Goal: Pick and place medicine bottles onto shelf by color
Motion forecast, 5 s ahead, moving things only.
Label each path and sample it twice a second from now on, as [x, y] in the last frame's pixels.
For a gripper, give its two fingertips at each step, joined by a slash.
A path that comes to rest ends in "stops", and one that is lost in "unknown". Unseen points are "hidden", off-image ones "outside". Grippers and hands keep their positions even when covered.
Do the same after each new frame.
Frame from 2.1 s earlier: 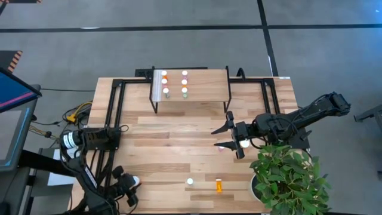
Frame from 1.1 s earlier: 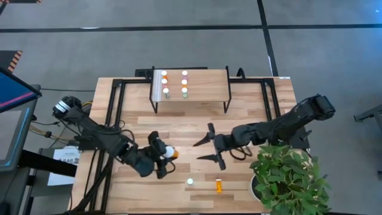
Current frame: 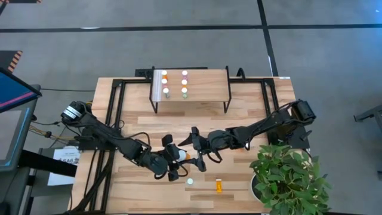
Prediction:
large orange pill bottle: [183, 156] [183, 156] [183, 155] [183, 155] [180, 153] [186, 149] [190, 146] [190, 144] [190, 142] [190, 140] [188, 139]
robot's left gripper: [187, 151]/[189, 159] [187, 151]/[189, 159] [187, 151]/[188, 159] [187, 151]/[188, 158] [183, 148]/[185, 159] [181, 149]/[183, 158] [179, 151]/[181, 158] [185, 145]/[188, 154] [188, 136]/[192, 144] [189, 135]/[193, 143] [190, 136]/[192, 141]
robot's right gripper: [180, 162]/[178, 146] [180, 161]/[179, 147] [181, 161]/[179, 149] [181, 161]/[179, 149] [180, 160]/[179, 147] [180, 160]/[179, 147] [194, 154]/[191, 141] [211, 142]/[211, 128] stops

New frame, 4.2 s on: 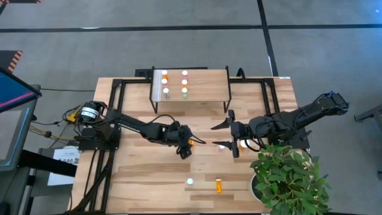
large orange pill bottle: [190, 141] [189, 140] [187, 138] [184, 142] [179, 142] [178, 146] [182, 146] [184, 145] [184, 145] [184, 145] [185, 142]
robot's left gripper: [189, 136]/[192, 145] [189, 135]/[192, 142] [189, 133]/[191, 139] [183, 140]/[185, 146] [173, 138]/[173, 145] [172, 142]/[171, 151] [176, 141]/[174, 149] [180, 140]/[178, 148] stops
robot's right gripper: [212, 142]/[212, 129] [212, 143]/[211, 129] [213, 144]/[212, 131] [214, 147]/[212, 133] [203, 152]/[201, 138] [190, 152]/[188, 138] [190, 153]/[188, 138] [190, 153]/[188, 138] [190, 153]/[188, 138] [190, 151]/[189, 140] [190, 150]/[189, 139]

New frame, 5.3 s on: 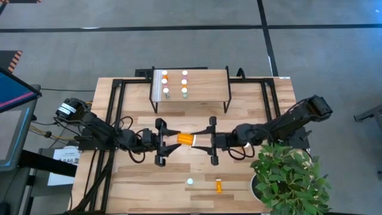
large orange pill bottle: [186, 139] [198, 110] [205, 87] [205, 76] [203, 75] stops
robot's left gripper: [181, 134]/[181, 145] [179, 124]/[183, 134] [181, 125]/[185, 134] [183, 125]/[187, 134] [182, 127]/[186, 136] stops
robot's right gripper: [191, 144]/[191, 133] [201, 116]/[204, 106] [209, 87]/[213, 81] [204, 78]/[208, 73] [203, 80]/[207, 75] [205, 78]/[209, 73] [204, 79]/[208, 74] [202, 80]/[206, 74] stops

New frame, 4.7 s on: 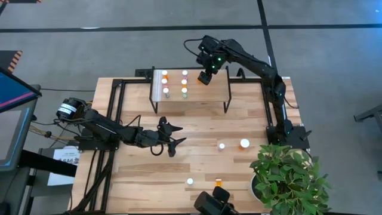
robot's right gripper: [202, 81]/[206, 76] [201, 81]/[206, 75] [201, 81]/[206, 75] [201, 82]/[206, 75] [202, 82]/[206, 76] [202, 82]/[207, 76] [202, 82]/[207, 76] [201, 84]/[207, 75] [209, 74]/[216, 65] [207, 96]/[210, 82] [226, 128]/[221, 112]

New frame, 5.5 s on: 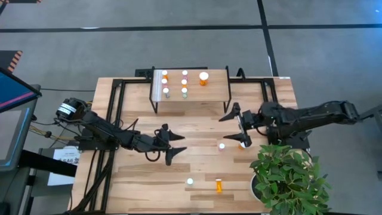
small green pill bottle: [190, 182] [190, 182] [190, 182] [190, 182] [190, 181] [192, 176] [194, 169] [196, 167] [197, 163] [197, 157] [196, 152]
robot's left gripper: [185, 139]/[187, 148] [179, 161]/[180, 172] [184, 177]/[185, 187] [191, 176]/[192, 185] [191, 180]/[192, 183] [194, 175]/[195, 179] [195, 166]/[196, 170] [198, 166]/[198, 170] [202, 163]/[202, 167] [199, 154]/[200, 157] [198, 153]/[199, 157]
robot's right gripper: [223, 137]/[219, 121] [221, 139]/[217, 124] [232, 143]/[224, 126] [234, 146]/[226, 129] [230, 147]/[222, 132] [218, 148]/[212, 134] [214, 146]/[210, 133] [222, 161]/[211, 145] [212, 161]/[204, 145] [198, 157]/[194, 144] [196, 154]/[193, 144]

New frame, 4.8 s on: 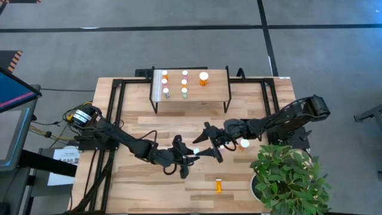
small green pill bottle: [196, 153] [196, 151] [196, 151] [196, 148] [198, 127] [200, 101] [202, 90] stops
robot's left gripper: [198, 154]/[199, 157] [198, 152]/[199, 155] [198, 151]/[199, 155] [196, 149]/[199, 156] [186, 142]/[190, 151] [185, 151]/[187, 160] [181, 149]/[182, 158] stops
robot's right gripper: [196, 154]/[193, 142] [196, 153]/[194, 145] [196, 151]/[195, 147] [195, 149]/[194, 145] [197, 133]/[196, 129] [199, 100]/[200, 96] [201, 88]/[203, 85] stops

